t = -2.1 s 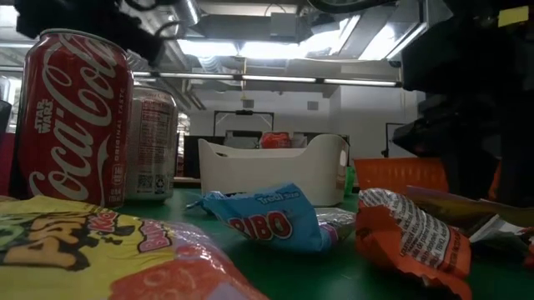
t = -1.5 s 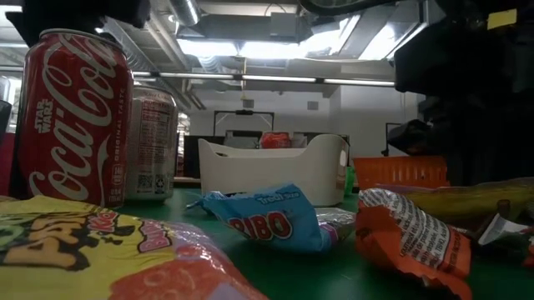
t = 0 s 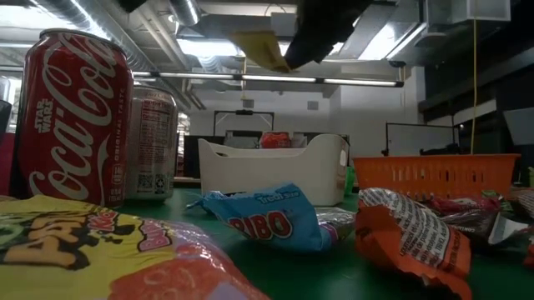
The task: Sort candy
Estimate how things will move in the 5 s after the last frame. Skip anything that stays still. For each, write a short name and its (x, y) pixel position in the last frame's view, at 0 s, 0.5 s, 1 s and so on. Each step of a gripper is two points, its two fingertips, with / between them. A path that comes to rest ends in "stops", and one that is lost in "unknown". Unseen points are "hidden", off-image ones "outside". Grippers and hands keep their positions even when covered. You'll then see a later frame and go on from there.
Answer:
yellow candy packet: (262, 50) (265, 36) (265, 35) (255, 34) (237, 29) (147, 56) hidden hidden hidden hidden hidden
robot's left gripper: outside outside (259, 19)/(253, 21) (256, 37)/(253, 37) (246, 29)/(246, 29) (144, 56)/(144, 56) (102, 76)/(102, 75) (124, 67)/(129, 58) outside outside outside
robot's right gripper: (282, 70)/(282, 70) (287, 61)/(287, 61) (287, 59)/(287, 59) (278, 49)/(278, 49) (278, 42)/(276, 54) (323, 80)/(318, 88) (359, 78)/(349, 84) (385, 49)/(376, 54) (399, 48)/(390, 54) stops

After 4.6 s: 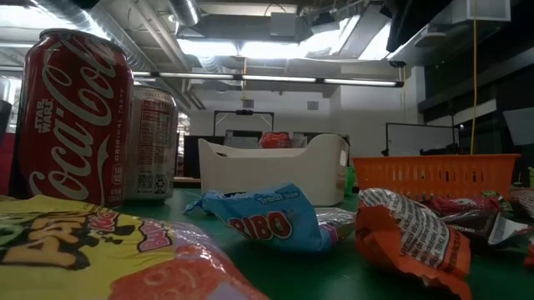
small yellow candy packet: (25, 205) (25, 205) (25, 205) (53, 208) (71, 207) (63, 162) hidden (119, 56) hidden hidden hidden
red Coca-Cola can: (73, 122) (82, 126) (95, 131) (106, 134) stops
robot's left gripper: outside outside outside (55, 157)/outside (5, 265)/outside outside outside outside (115, 71)/(115, 71) (114, 73)/(112, 72) (119, 71)/(118, 70)
robot's right gripper: (400, 48)/(391, 54) (400, 48)/(391, 54) (400, 48)/(391, 54) (400, 48)/(391, 54) (407, 48)/(397, 55) (461, 10)/(440, 20) outside outside outside outside outside

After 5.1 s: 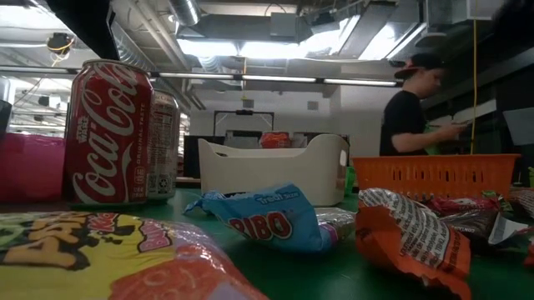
Sour Patch Kids bag: (107, 255) (107, 255) (107, 255) (107, 255) (107, 255) (107, 255) (107, 255) (107, 255) (107, 255) (107, 226) (98, 198)
robot's left gripper: (119, 71)/(118, 70) (119, 71)/(118, 70) (124, 68)/(123, 67) (131, 65)/(130, 63) (138, 61)/(138, 58) (186, 10)/outside outside (202, 2)/outside (59, 179)/outside outside outside

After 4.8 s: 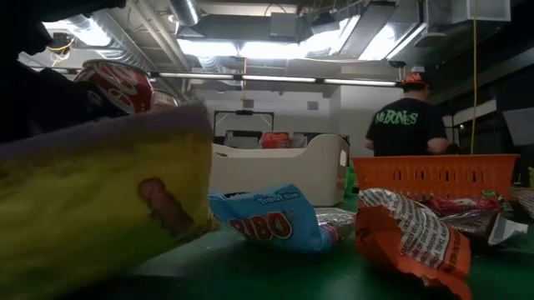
Sour Patch Kids bag: (98, 198) hidden hidden (184, 3) hidden hidden hidden hidden hidden hidden hidden
robot's left gripper: outside outside outside outside (99, 71)/(99, 71) (77, 121)/(77, 121) (76, 137)/(80, 137) (80, 137)/(84, 136) stops
robot's right gripper: outside outside (532, 107)/(498, 104) (506, 122)/(473, 120) (500, 136)/(473, 134) (527, 150)/(499, 148) (530, 155)/(503, 152) outside/(516, 168) (525, 181)/(507, 177) (530, 218)/(514, 211) (524, 217)/(522, 216)

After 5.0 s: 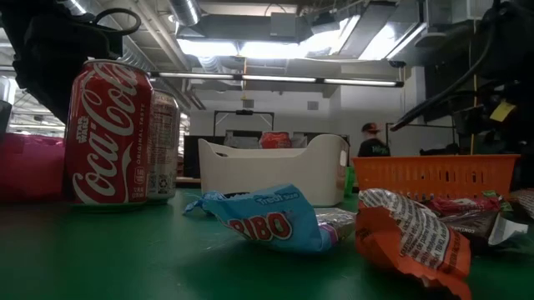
green and blue wrapped candy: hidden hidden hidden (366, 98) (339, 120) (312, 141) hidden hidden hidden hidden hidden
robot's left gripper: (83, 136)/(87, 136) (84, 136)/(89, 135) (99, 132)/(104, 130) (99, 132)/(104, 130) (100, 131)/(105, 129) stops
robot's right gripper: (524, 217)/(522, 216) (525, 173)/(524, 173) (426, 102)/(426, 102) (344, 93)/(344, 93) (327, 123)/(327, 123) (325, 143)/(325, 142) (341, 141)/(344, 137) (381, 111)/(382, 112) (402, 134)/(405, 137) (404, 175)/(410, 178) (409, 194)/(415, 198)

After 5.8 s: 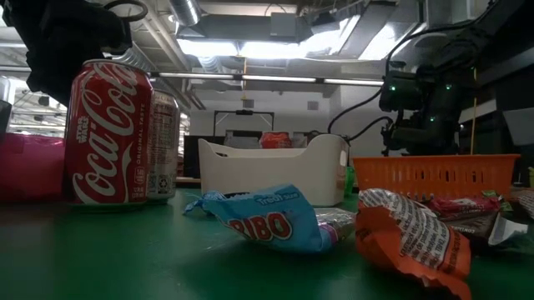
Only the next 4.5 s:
silver soda can: (149, 144) (149, 144) (149, 144) (149, 144) (153, 144) (164, 142) stops
blue lollipop: hidden hidden (443, 149) (457, 129) (466, 118) hidden hidden hidden hidden hidden
robot's left gripper: (103, 130)/(108, 128) (103, 130)/(108, 128) (103, 130)/(108, 128) (103, 130)/(108, 128) (109, 128)/(115, 125) (164, 94)/(167, 89) (209, 32)/(212, 23) outside outside outside
robot's right gripper: (412, 204)/(413, 205) (409, 196)/(409, 197) (386, 141)/(386, 141) (388, 114)/(388, 115) (408, 106)/(407, 109) (406, 104)/(401, 115) (406, 104)/(401, 115) (412, 44)/(399, 66) outside outside/(496, 41)

